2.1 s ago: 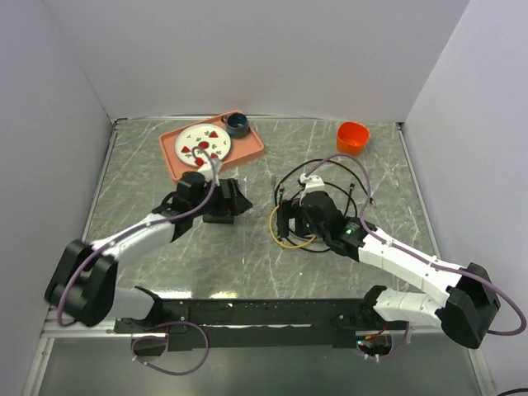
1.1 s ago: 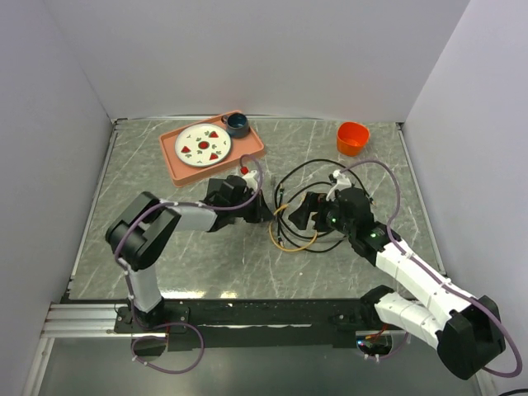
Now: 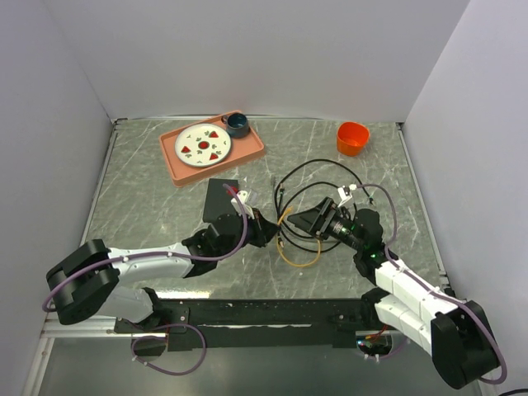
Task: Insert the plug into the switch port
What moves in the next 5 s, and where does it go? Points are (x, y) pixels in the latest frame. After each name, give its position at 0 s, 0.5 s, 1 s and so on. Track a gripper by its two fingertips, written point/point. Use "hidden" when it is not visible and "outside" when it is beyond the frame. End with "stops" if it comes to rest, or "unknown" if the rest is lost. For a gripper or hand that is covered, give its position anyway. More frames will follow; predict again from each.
yellow network cable: (297, 240) (299, 241) (308, 235) (315, 233) (311, 240) (311, 240) (308, 242) (303, 245) (291, 260) (296, 264) (299, 267)
robot's left gripper: (280, 226)/(280, 226) (283, 227)/(283, 227) (259, 220)/(282, 224) (241, 204)/(263, 213) (268, 220)/(284, 232) (281, 227)/(289, 234) (281, 228)/(292, 237) (260, 220)/(274, 240) (274, 247)/(274, 272) (281, 266)/(274, 288) (294, 276)/(288, 289)
robot's right gripper: (289, 216)/(296, 222) (284, 212)/(286, 215) (283, 213)/(284, 213) (293, 229)/(295, 228) (284, 245)/(285, 243) (284, 245)/(285, 243) (282, 249)/(283, 247) (283, 260)/(283, 258) (285, 289)/(284, 286) (289, 297)/(288, 294) (288, 296)/(286, 293)

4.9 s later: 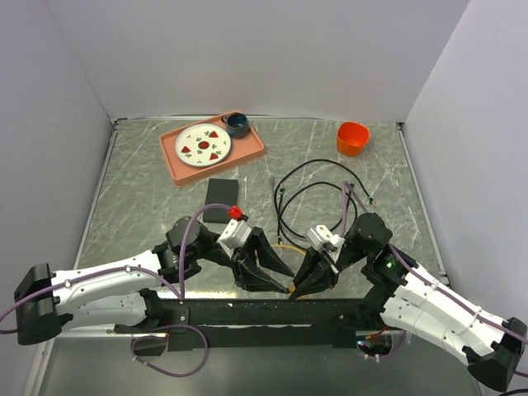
yellow network cable: (299, 267) (299, 267) (299, 268) (277, 242) (259, 247) (257, 247) (257, 247) (261, 240) (257, 244) (243, 246) (245, 245)
robot's left gripper: (294, 275)/(288, 289) (301, 280)/(294, 294) (302, 285)/(302, 285) (278, 219)/(278, 219) (257, 212)/(258, 212) (261, 211)/(261, 211) (261, 211)/(261, 211) (232, 204)/(256, 194) (181, 200)/(204, 186) (191, 202)/(213, 192) (205, 190)/(226, 182)
robot's right gripper: (288, 296)/(286, 293) (288, 296)/(286, 293) (289, 296)/(284, 286) (289, 241)/(306, 217) (274, 228)/(291, 212) (262, 227)/(277, 213) (262, 223)/(265, 220) (266, 218)/(266, 218) (261, 230)/(261, 230) (248, 225)/(248, 225) (253, 217)/(253, 217)

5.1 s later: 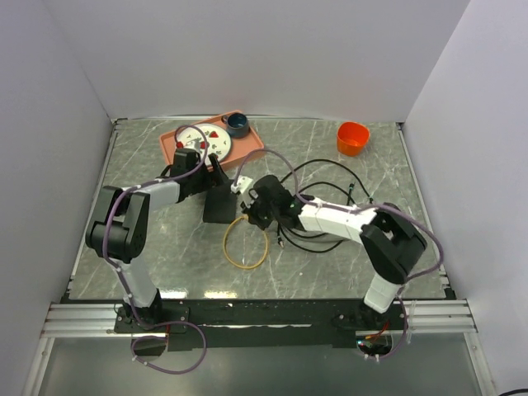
yellow network cable: (246, 244) (258, 233) (266, 242) (254, 276) (256, 249) (248, 243) (249, 240) (246, 247) (237, 266) (237, 260) (237, 254)
robot's left gripper: (206, 186)/(227, 179) (204, 183)/(225, 176) (202, 185)/(224, 177) (200, 184)/(222, 177) (201, 188)/(223, 181) (209, 191)/(229, 186) (221, 178)/(240, 175) (209, 176)/(231, 172) (203, 181)/(226, 176) (206, 186)/(227, 181) (212, 192)/(232, 188)
robot's right gripper: (250, 220)/(250, 220) (269, 221)/(269, 221) (277, 234)/(277, 234) (265, 247)/(265, 247) (264, 236)/(264, 236) (256, 216)/(256, 216) (258, 214)/(258, 214) (253, 217)/(253, 217) (244, 257)/(244, 257) (250, 225)/(250, 225) (248, 225)/(248, 225)

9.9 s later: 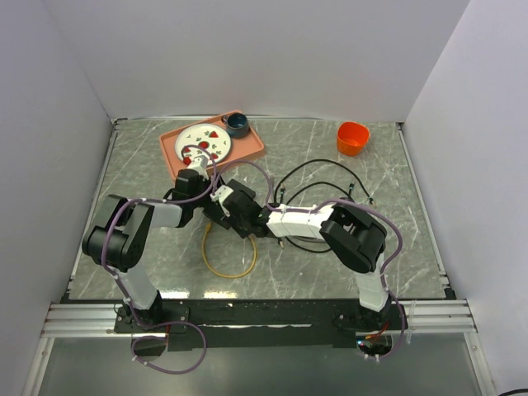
robot's left gripper: (218, 198)/(235, 195) (219, 201)/(234, 198) (221, 204)/(235, 201) (223, 202)/(237, 199) (226, 201)/(240, 198) (227, 204)/(241, 200) (227, 207)/(243, 202) (218, 209)/(236, 203) (207, 213)/(228, 205) (200, 204)/(222, 196) (205, 203)/(226, 197)
robot's right gripper: (240, 226)/(240, 226) (242, 227)/(242, 227) (243, 230)/(243, 230) (244, 232)/(244, 232) (243, 233)/(243, 233) (245, 233)/(245, 233) (248, 234)/(248, 234) (239, 228)/(243, 224) (233, 219)/(245, 206) (249, 203)/(270, 191) (256, 190)/(274, 183)

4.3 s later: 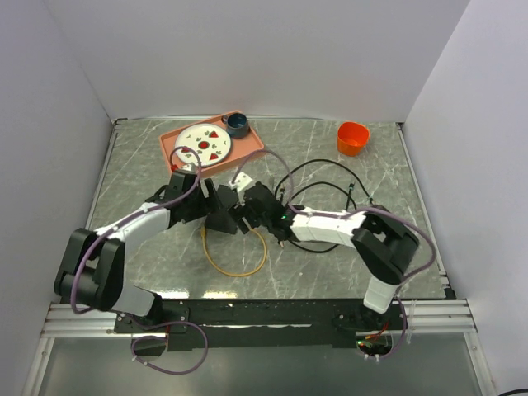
grey network cable: (286, 217) (286, 217) (286, 217) (303, 196) (349, 141) (366, 125) (335, 178) (304, 231) (295, 245) stops
robot's left gripper: (200, 215)/(222, 207) (204, 203)/(225, 196) (205, 207)/(227, 200) (205, 207)/(226, 201) (201, 215)/(222, 208) (199, 213)/(221, 207) (204, 211)/(223, 210) (223, 215)/(234, 217) (248, 226)/(256, 230) (253, 222)/(258, 224) (257, 222)/(257, 222)
robot's right gripper: (239, 219)/(257, 203) (262, 192)/(280, 185) (261, 195)/(275, 190) (271, 194)/(271, 194) (301, 114)/(301, 114) (406, 82)/(406, 82) (300, 182)/(300, 182) (276, 234)/(276, 234) (273, 238)/(273, 238) (273, 238)/(273, 238) (271, 243)/(275, 229)

